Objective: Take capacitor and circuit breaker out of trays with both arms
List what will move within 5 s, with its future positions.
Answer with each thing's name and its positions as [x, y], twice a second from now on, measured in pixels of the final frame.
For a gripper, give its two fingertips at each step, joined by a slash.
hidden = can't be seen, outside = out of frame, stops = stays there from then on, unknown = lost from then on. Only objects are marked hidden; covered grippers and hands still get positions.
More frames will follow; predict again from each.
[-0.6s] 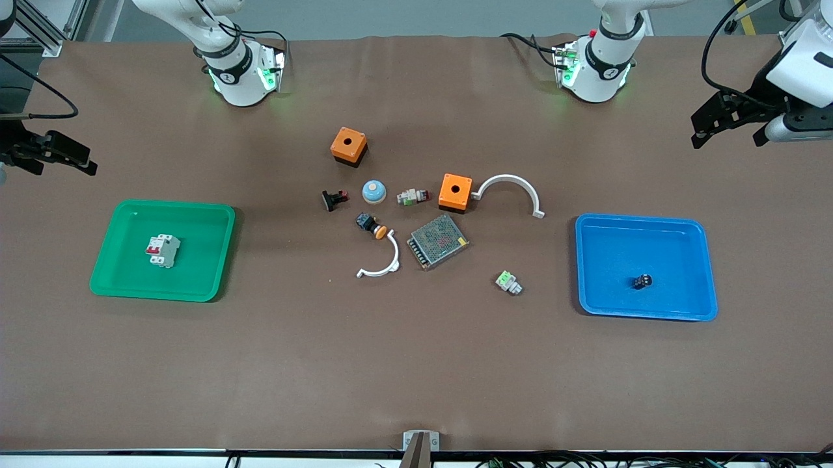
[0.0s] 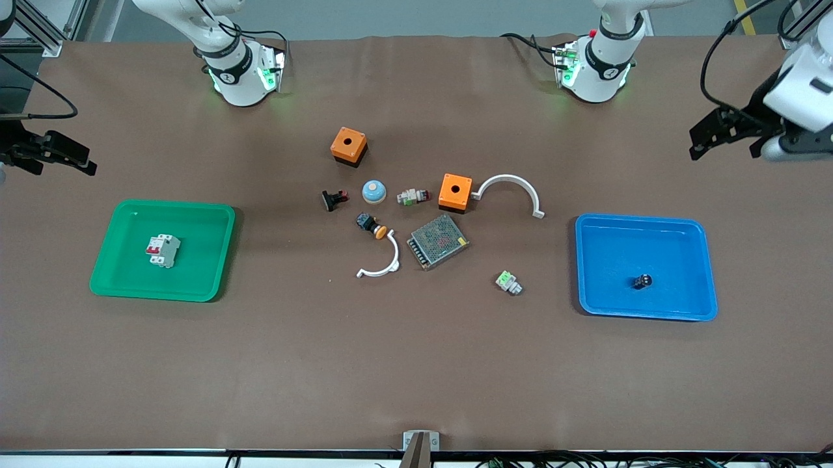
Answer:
white circuit breaker: [163, 250] [163, 250] [163, 250] [163, 250] [163, 250] [166, 259] [223, 264] [292, 260] [325, 258] [343, 257] [346, 255]
small black capacitor: [642, 281] [642, 281] [642, 281] [642, 281] [642, 281] [642, 281] [641, 282] [635, 284] [602, 268] [550, 241] [505, 229]
robot's left gripper: [694, 157]/[748, 155] [658, 233]/[703, 227] [632, 281]/[668, 273] [631, 283]/[667, 275] [643, 279]/[678, 270] [630, 283]/[662, 275] [628, 284]/[653, 277] [629, 287]/[641, 284] [602, 263]/[615, 261] [546, 245]/[558, 242] [499, 230]/[510, 226]
robot's right gripper: [44, 171]/[93, 171] [47, 225]/[92, 230] [93, 262]/[130, 268] [137, 256]/[169, 261] [152, 245]/[176, 249] [152, 251]/[166, 252] [219, 255]/[233, 257] [296, 247]/[311, 249] [335, 246]/[349, 249] [340, 247]/[354, 249] [308, 252]/[343, 258]

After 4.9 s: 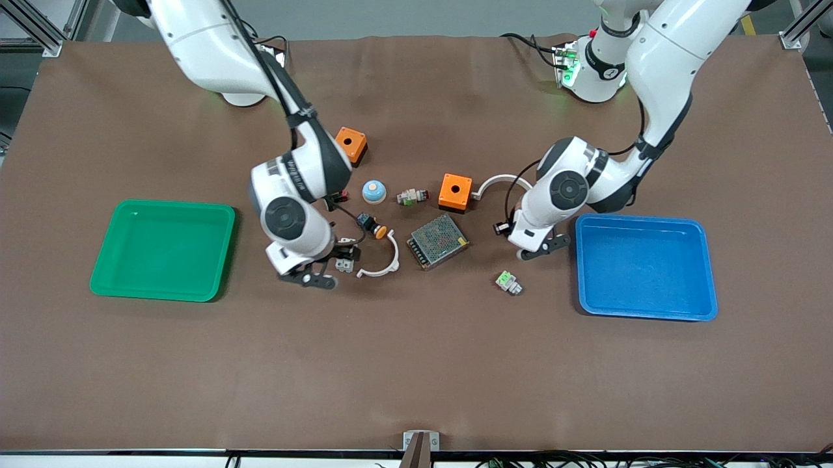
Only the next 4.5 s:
robot's left gripper: [502, 231]/[513, 227] [494, 240]/[512, 233] [557, 289]/[597, 280] [643, 306]/[689, 304] [684, 275]/[737, 271] [702, 189]/[761, 183] [701, 133]/[757, 125] [704, 124]/[761, 118] stops
robot's right gripper: [317, 250]/[350, 256] [217, 267]/[257, 269] [120, 242]/[163, 243] [73, 227]/[119, 229] [65, 224]/[112, 227] [62, 197]/[108, 199] [57, 178]/[104, 180] [46, 173]/[94, 174] stops

